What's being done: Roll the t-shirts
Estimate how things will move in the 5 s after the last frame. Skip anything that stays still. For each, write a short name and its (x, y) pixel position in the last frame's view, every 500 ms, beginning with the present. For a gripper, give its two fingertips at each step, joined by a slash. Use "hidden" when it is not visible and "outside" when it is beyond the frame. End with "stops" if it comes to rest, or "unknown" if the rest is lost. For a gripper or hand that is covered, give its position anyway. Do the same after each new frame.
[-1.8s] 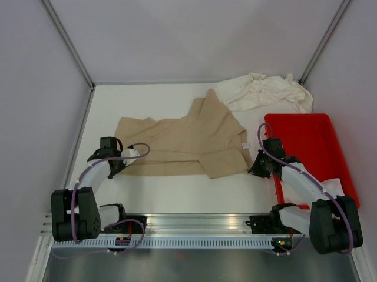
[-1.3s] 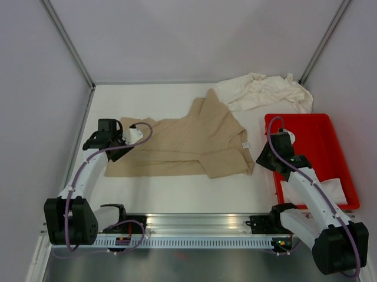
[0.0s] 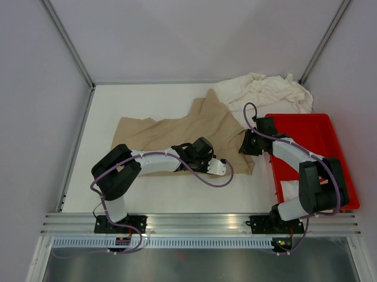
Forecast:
robot's left gripper: (203, 161)/(202, 167) (204, 162)/(204, 165) (204, 162)/(204, 162) (202, 156)/(202, 156) (202, 151)/(202, 151) (197, 147)/(196, 155) (209, 145)/(210, 150) (203, 155)/(204, 159) (187, 144)/(190, 155) (127, 164)/(134, 175) (122, 170)/(123, 171)
robot's right gripper: (239, 151)/(243, 152) (239, 153)/(239, 153) (238, 152)/(238, 152) (238, 150)/(238, 150) (238, 148)/(238, 148) (243, 143)/(244, 143) (238, 151)/(238, 151) (239, 156)/(239, 156) (249, 153)/(251, 154) (246, 170)/(251, 171) (250, 171)/(250, 171)

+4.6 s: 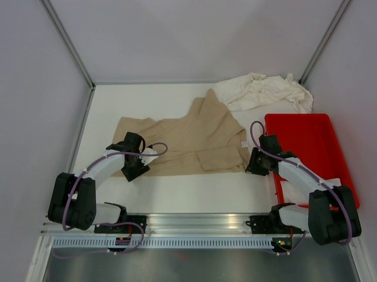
tan t-shirt: (188, 142) (188, 142) (189, 142) (189, 142) (189, 142) (189, 145) (188, 150) (188, 155) (191, 161) stops
robot's left gripper: (125, 167)/(132, 178) (123, 170)/(123, 170) (120, 167)/(124, 174) (107, 153)/(114, 160) (106, 155)/(115, 160) (113, 165)/(114, 165) (112, 170)/(112, 170) (110, 178)/(110, 178) (103, 179)/(112, 185) (106, 148)/(116, 152) (113, 128)/(123, 131)
robot's right gripper: (246, 170)/(251, 172) (252, 170)/(252, 170) (253, 170)/(255, 171) (254, 167)/(259, 169) (252, 169)/(258, 172) (253, 171)/(253, 171) (256, 170)/(256, 170) (261, 173)/(261, 173) (262, 177)/(268, 181) (250, 127)/(257, 129) (221, 116)/(227, 116)

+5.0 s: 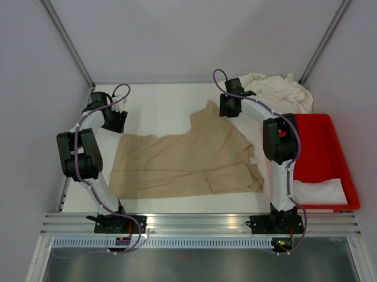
tan t-shirt: (191, 161) (191, 161) (191, 161) (191, 161) (189, 164) (187, 168) stops
robot's left gripper: (113, 128)/(123, 131) (121, 132)/(129, 133) (128, 134)/(129, 134) (125, 135)/(125, 135) (117, 133)/(117, 133) (111, 144)/(111, 144) (108, 145)/(108, 145) (111, 150)/(114, 151) (123, 150)/(128, 157) (119, 153)/(121, 156) (120, 147)/(122, 151)
robot's right gripper: (221, 116)/(227, 116) (218, 116)/(224, 116) (219, 117)/(219, 117) (219, 115)/(219, 115) (226, 127)/(226, 127) (238, 145)/(238, 145) (244, 151)/(244, 151) (244, 158)/(244, 158) stops

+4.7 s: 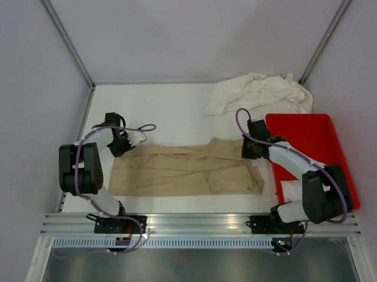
robot's left gripper: (119, 152)/(121, 155) (121, 151)/(122, 152) (118, 140)/(118, 140) (114, 147)/(114, 147) (116, 158)/(116, 158) (114, 155)/(114, 155) (115, 163)/(115, 163) (110, 161)/(113, 167) (158, 131)/(162, 138) (210, 153)/(214, 159) (213, 159)/(215, 163)
robot's right gripper: (242, 156)/(242, 156) (242, 156)/(242, 156) (244, 151)/(244, 151) (246, 157)/(246, 157) (247, 165)/(247, 165) (248, 159)/(248, 159) (249, 167)/(249, 167) (246, 168)/(251, 169) (251, 154)/(256, 156) (247, 165)/(252, 166) (247, 166)/(251, 167)

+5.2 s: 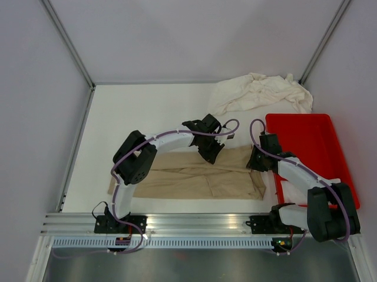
robot's left gripper: (213, 161)/(214, 163) (214, 161)/(214, 161) (213, 157)/(216, 161) (212, 161)/(214, 163) (213, 162)/(213, 162) (211, 163)/(211, 163) (208, 169)/(209, 170) (213, 157)/(215, 161) (216, 162)/(218, 165) (217, 160)/(219, 163) (207, 162)/(210, 165)
robot's right gripper: (247, 166)/(249, 167) (249, 166)/(249, 166) (249, 165)/(249, 165) (249, 166)/(249, 166) (249, 166)/(249, 166) (250, 168)/(250, 168) (250, 170)/(250, 170) (252, 154)/(252, 154) (244, 160)/(244, 160) (250, 156)/(250, 156) (247, 169)/(247, 169)

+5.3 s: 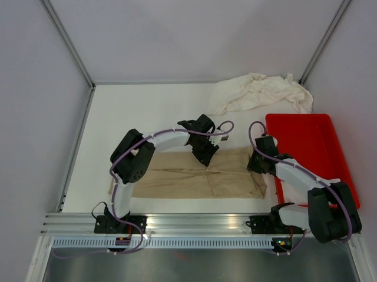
tan t-shirt: (188, 174) (188, 174) (188, 174) (174, 167) (164, 161) (161, 159) (158, 156) (155, 150) (151, 146) stops
robot's left gripper: (205, 162)/(208, 165) (149, 143)/(154, 146) (118, 159)/(124, 160) (103, 169)/(109, 170) (91, 179)/(100, 180) (91, 169)/(100, 170) (95, 173)/(103, 173) (97, 172)/(105, 172) (99, 173)/(107, 173) (97, 170)/(105, 170) (97, 168)/(106, 169)
robot's right gripper: (248, 168)/(248, 168) (249, 158)/(249, 158) (249, 177)/(249, 177) (235, 160)/(235, 160) (213, 129)/(213, 129) (222, 133)/(228, 135) (219, 128)/(219, 128) (201, 106)/(201, 106) (198, 100)/(200, 102) (189, 133)/(194, 134) (150, 196)/(154, 188)

